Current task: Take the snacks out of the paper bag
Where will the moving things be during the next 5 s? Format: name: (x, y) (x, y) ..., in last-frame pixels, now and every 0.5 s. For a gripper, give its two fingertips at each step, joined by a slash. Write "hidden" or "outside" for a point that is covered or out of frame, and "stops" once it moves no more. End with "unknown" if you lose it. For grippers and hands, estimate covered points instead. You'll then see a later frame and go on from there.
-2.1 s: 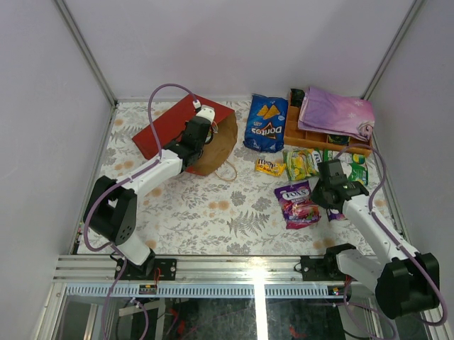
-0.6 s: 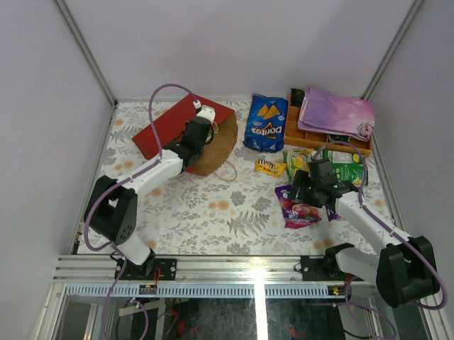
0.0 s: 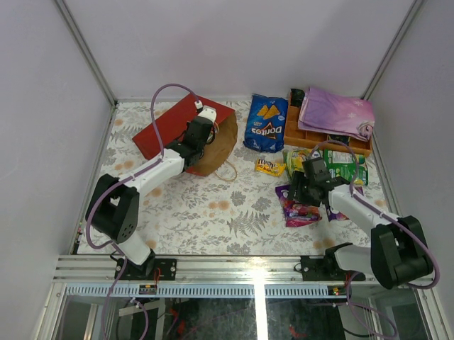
left gripper: (210, 132)/(213, 133) (210, 132)/(213, 133) (211, 132)/(214, 133) (211, 132)/(214, 133) (211, 132)/(214, 133) (210, 131)/(213, 132) (208, 130)/(211, 131) (207, 129)/(210, 130) (205, 128)/(208, 129) (202, 126)/(205, 127) (202, 126)/(205, 127)
right gripper: (289, 199)/(301, 203) (283, 202)/(296, 203) (280, 203)/(292, 203) (280, 202)/(292, 202) (280, 201)/(292, 200) (251, 180)/(262, 174) (218, 168)/(231, 149) (201, 157)/(214, 135) (200, 152)/(209, 132) (199, 147)/(206, 131) (200, 147)/(206, 136)

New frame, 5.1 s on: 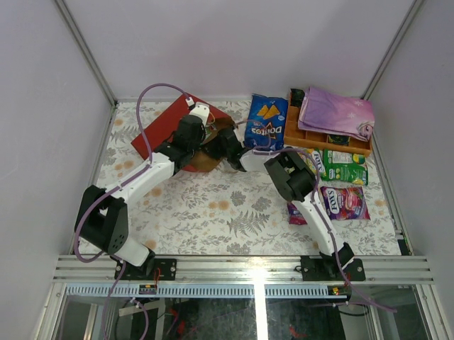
teal Fox's candy packet: hidden hidden (200, 142) (202, 141) (204, 145) (215, 158) (237, 181) (256, 209) (263, 210) stops
right gripper: (200, 147)/(206, 137) (207, 147)/(209, 138) (211, 148)/(210, 139) (208, 146)/(209, 141) (207, 149)/(209, 146) (217, 161)/(219, 158) (244, 184)/(246, 181) (267, 211)/(272, 209) (267, 212)/(278, 212) (255, 215)/(266, 213) (250, 214)/(261, 212)

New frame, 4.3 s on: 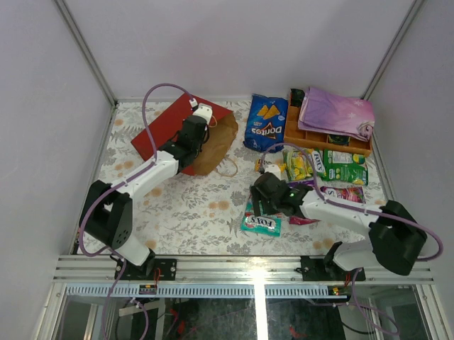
red paper bag: (184, 134) (185, 136) (186, 137) (180, 134) (173, 135) (172, 136) (173, 136) (173, 138) (173, 138) (175, 139) (192, 134)
left gripper: (205, 127)/(208, 128) (208, 129)/(210, 130) (209, 132)/(212, 134) (206, 135)/(209, 136) (196, 134)/(198, 135) (194, 133)/(197, 135) (194, 134)/(197, 135) (193, 134)/(195, 135) (193, 135)/(195, 136) (193, 136)/(196, 137) (194, 132)/(196, 133)
right gripper: (256, 215)/(267, 214) (251, 214)/(263, 213) (238, 202)/(251, 200) (217, 149)/(229, 152) (212, 130)/(221, 138) (211, 131)/(222, 140) (228, 107)/(235, 120) (214, 110)/(218, 125) (211, 117)/(214, 127) (212, 125)/(215, 128) (225, 125)/(228, 129)

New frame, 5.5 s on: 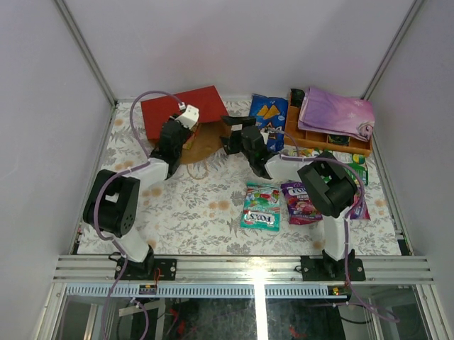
red paper bag: (187, 125) (187, 125) (184, 124) (184, 124) (184, 124) (186, 124) (191, 123) (198, 121) stops
left gripper: (185, 125)/(188, 127) (121, 113)/(169, 111) (157, 144)/(184, 145) (161, 157)/(193, 161) (156, 153)/(187, 159) (143, 145)/(174, 151) (132, 130)/(165, 137) (143, 139)/(175, 147) (157, 134)/(182, 144) (171, 129)/(189, 139) (180, 134)/(189, 141)
right gripper: (221, 117)/(221, 138) (214, 106)/(229, 125) (218, 138)/(232, 147) (211, 122)/(212, 158) (201, 124)/(200, 153) (192, 124)/(191, 143) (175, 117)/(181, 122) (180, 117)/(184, 116) (182, 118)/(185, 117) (183, 120)/(186, 118) (184, 122)/(188, 121)

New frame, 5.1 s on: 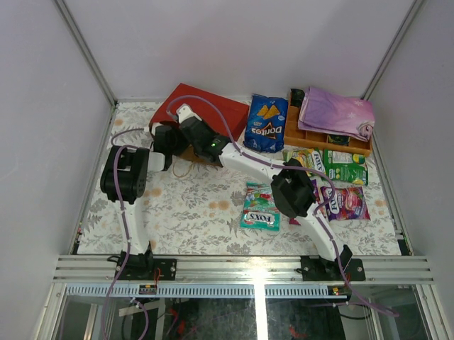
orange Fox's candy packet: hidden (180, 151) (159, 164) (137, 176) (132, 174) (128, 173) (128, 173) hidden (128, 173) (128, 173) hidden
left gripper: (182, 135)/(189, 142) (182, 148)/(185, 151) (159, 172)/(161, 175) (139, 179)/(149, 182) (140, 164)/(163, 167) (150, 151)/(181, 157) (180, 141)/(200, 152) (194, 131)/(208, 143) (200, 128)/(209, 136) (202, 135)/(206, 138) (198, 149)/(200, 153)
right gripper: (184, 123)/(188, 121) (184, 123)/(188, 121) (186, 121)/(189, 120) (187, 121)/(190, 119) (188, 121)/(191, 120) (189, 121)/(193, 119) (191, 119)/(195, 118) stops

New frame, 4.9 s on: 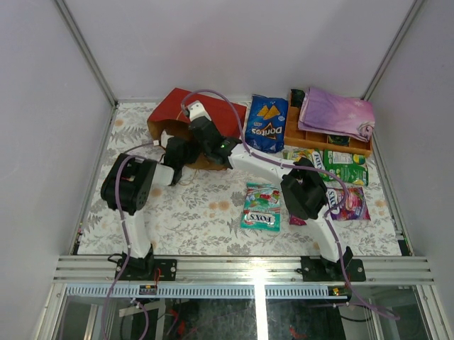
red paper bag: (196, 128) (196, 125) (198, 124) (189, 112) (184, 105) (186, 107) (186, 108) (181, 102) (176, 91) (174, 94) (174, 97)
purple Fox's candy packet: hidden (201, 167) (200, 194) (204, 205) (206, 204) (208, 201) stops
left gripper: (200, 143)/(203, 147) (191, 168)/(193, 171) (188, 197)/(190, 200) (190, 212)/(191, 214) (191, 205)/(194, 210) (192, 192)/(199, 199) (171, 161)/(195, 178) (164, 141)/(187, 162) (152, 132)/(176, 154) (141, 114)/(170, 133) (140, 105)/(169, 124)
right gripper: (193, 121)/(196, 120) (194, 119)/(198, 118) (197, 117)/(201, 116) (199, 105)/(203, 105) (203, 95)/(206, 96) (208, 93)/(210, 94) (208, 96)/(210, 97) (206, 100)/(208, 103) (205, 100)/(207, 102) (203, 101)/(206, 104) (203, 103)/(205, 106)

